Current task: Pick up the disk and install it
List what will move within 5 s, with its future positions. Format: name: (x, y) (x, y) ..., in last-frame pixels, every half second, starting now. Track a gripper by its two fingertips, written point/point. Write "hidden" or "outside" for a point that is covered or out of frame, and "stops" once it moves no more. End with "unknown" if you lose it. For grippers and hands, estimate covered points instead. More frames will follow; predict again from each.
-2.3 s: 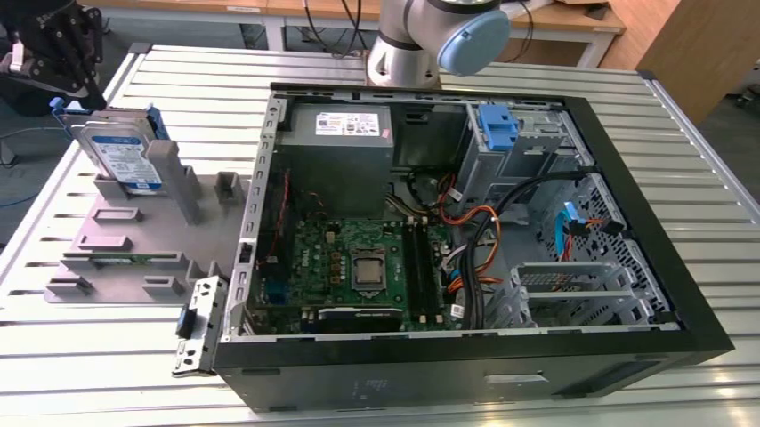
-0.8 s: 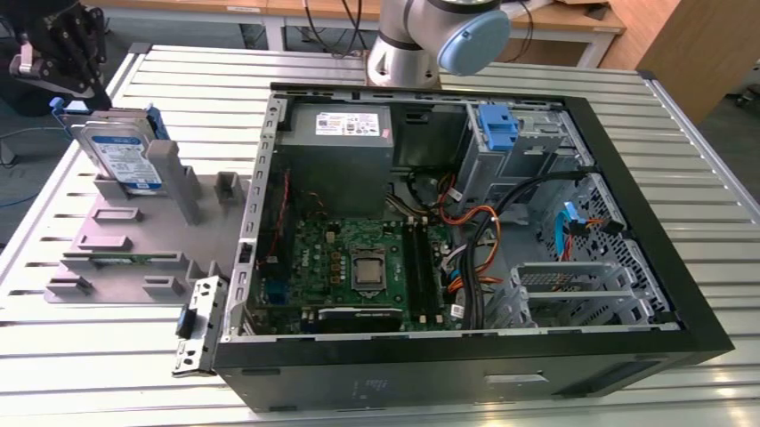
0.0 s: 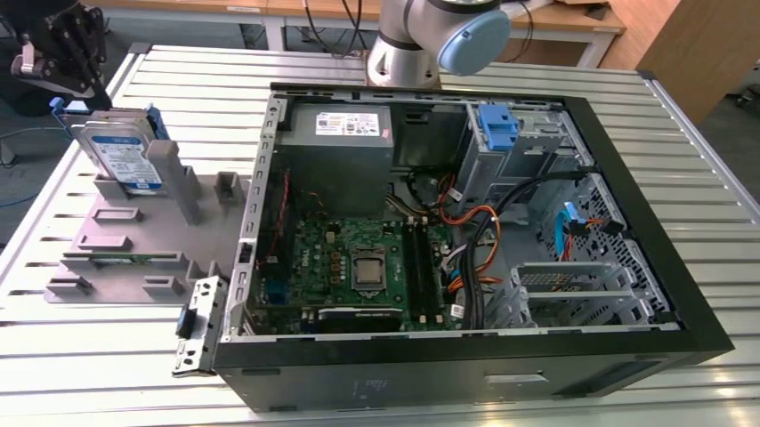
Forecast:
black two-finger gripper: (102, 109)/(105, 106) (102, 109)/(105, 105) (103, 108)/(105, 105) (103, 108)/(106, 105) (103, 108)/(106, 104) (102, 109)/(107, 103) (98, 114)/(110, 97) (94, 118)/(112, 93) stops

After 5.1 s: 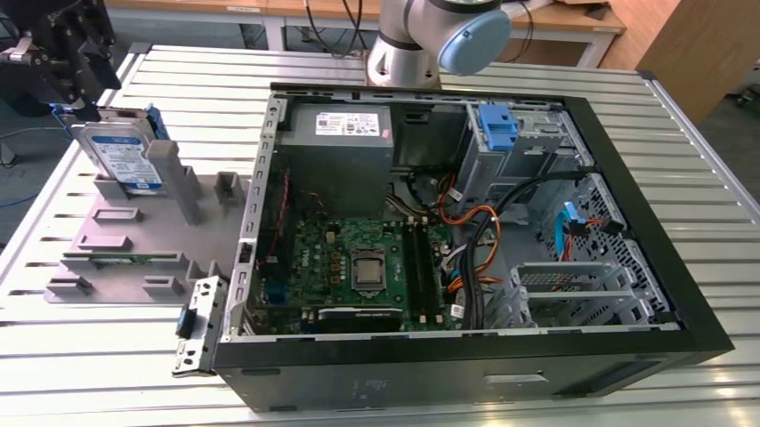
black two-finger gripper: (91, 121)/(114, 89) (94, 124)/(115, 92) (95, 127)/(116, 95) (97, 129)/(116, 97) (98, 131)/(116, 99) (99, 133)/(116, 101) (100, 136)/(117, 104) (102, 139)/(118, 107) (104, 141)/(120, 111) stops

